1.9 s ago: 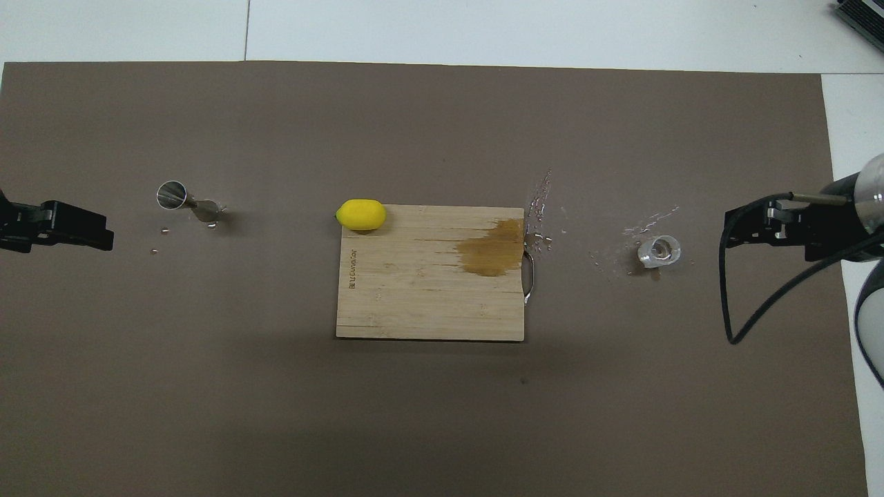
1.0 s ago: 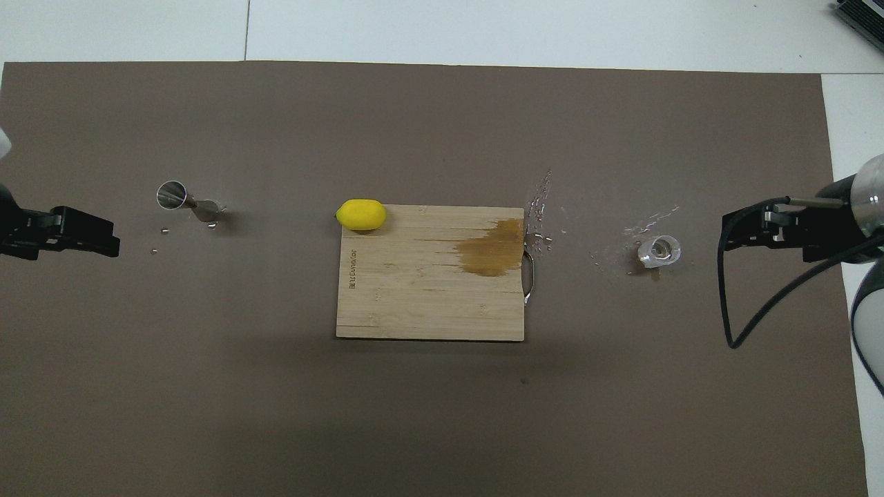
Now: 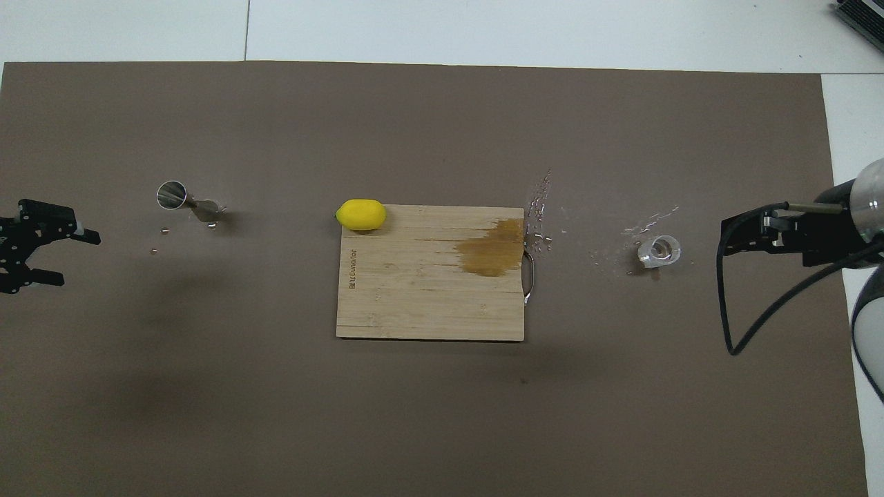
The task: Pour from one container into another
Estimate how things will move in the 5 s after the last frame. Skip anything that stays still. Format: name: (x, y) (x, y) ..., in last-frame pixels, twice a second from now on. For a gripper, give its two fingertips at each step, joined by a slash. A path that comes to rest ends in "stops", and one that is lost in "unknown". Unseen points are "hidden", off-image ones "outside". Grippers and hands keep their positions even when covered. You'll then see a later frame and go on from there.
steel jigger: (188, 202) (188, 202) (188, 202) (188, 202) (188, 202) (188, 202) (189, 202) (189, 201) (215, 195) (279, 190) (391, 223)
robot's left gripper: (94, 239)/(62, 278) (90, 223)/(98, 278) (113, 208)/(140, 249) (136, 189)/(167, 224) (151, 178)/(183, 213) (155, 183)/(184, 214) (165, 187)/(183, 205) (166, 187)/(183, 205) (188, 182)/(203, 202) (270, 167)/(283, 193) (413, 206)/(427, 234)

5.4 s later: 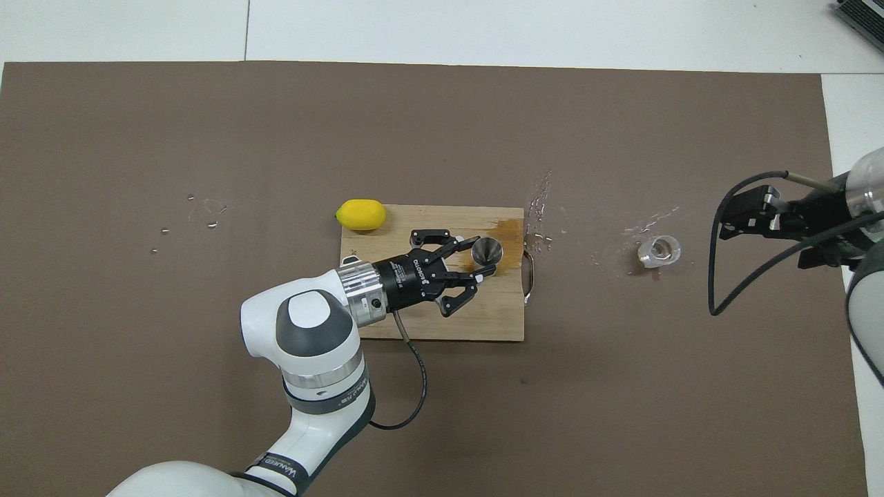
small clear glass: (659, 251) (659, 251) (659, 251) (659, 251) (659, 251) (659, 251) (660, 252) (660, 255) (643, 246) (588, 236) (548, 230)
robot's left gripper: (479, 238)/(492, 263) (477, 232)/(490, 257) (475, 234)/(489, 257) (466, 227)/(489, 267) (466, 221)/(491, 267) (440, 186)/(465, 244) (334, 113)/(347, 179) (252, 63)/(257, 133) (135, 70)/(131, 138) (133, 134)/(94, 180) (140, 205)/(77, 219)
robot's right gripper: (800, 258)/(727, 232) (779, 265)/(730, 212) (736, 266)/(704, 214) (707, 266)/(688, 217) (690, 277)/(673, 233) (675, 280)/(657, 236) (665, 281)/(648, 239) (654, 269)/(647, 245) (639, 260)/(631, 234) (582, 254)/(577, 227) (544, 249)/(539, 221)

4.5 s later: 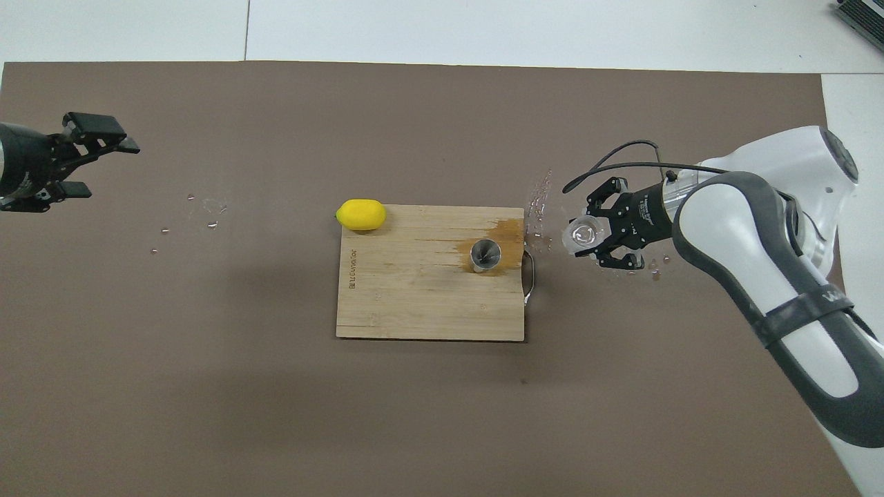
small clear glass: (583, 235) (544, 229) (528, 231) (516, 233) (511, 236) (505, 239) (501, 242) hidden hidden hidden hidden
robot's left gripper: (130, 143)/(87, 185) (143, 210)/(78, 223) (101, 247)/(22, 247) (78, 251)/outside (69, 241)/outside (71, 243)/outside (78, 245)/outside (75, 238)/outside stops
robot's right gripper: (579, 252)/(573, 225) (541, 248)/(537, 220) (522, 249)/(519, 221) (523, 249)/(517, 221) (524, 248)/(516, 220) (523, 248)/(514, 220) (520, 247)/(509, 220) (521, 244)/(507, 218) (523, 242)/(508, 216) (517, 252)/(504, 225) (513, 256)/(503, 228)

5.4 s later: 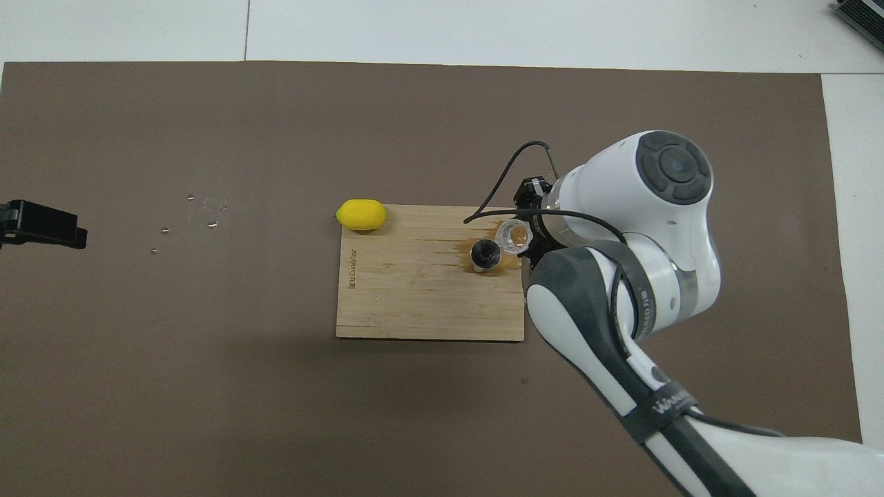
small clear glass: (514, 236) (575, 232) (624, 243) (645, 252) (648, 256) stops
robot's right gripper: (524, 251)/(517, 222) (572, 246)/(569, 219) (622, 259)/(618, 232) (640, 267)/(636, 242) (642, 269)/(639, 244) (652, 276)/(647, 230) (685, 267)/(676, 215) (708, 266)/(664, 238) (747, 228)/(684, 211) (809, 229)/(731, 217) (809, 253)/(731, 245)

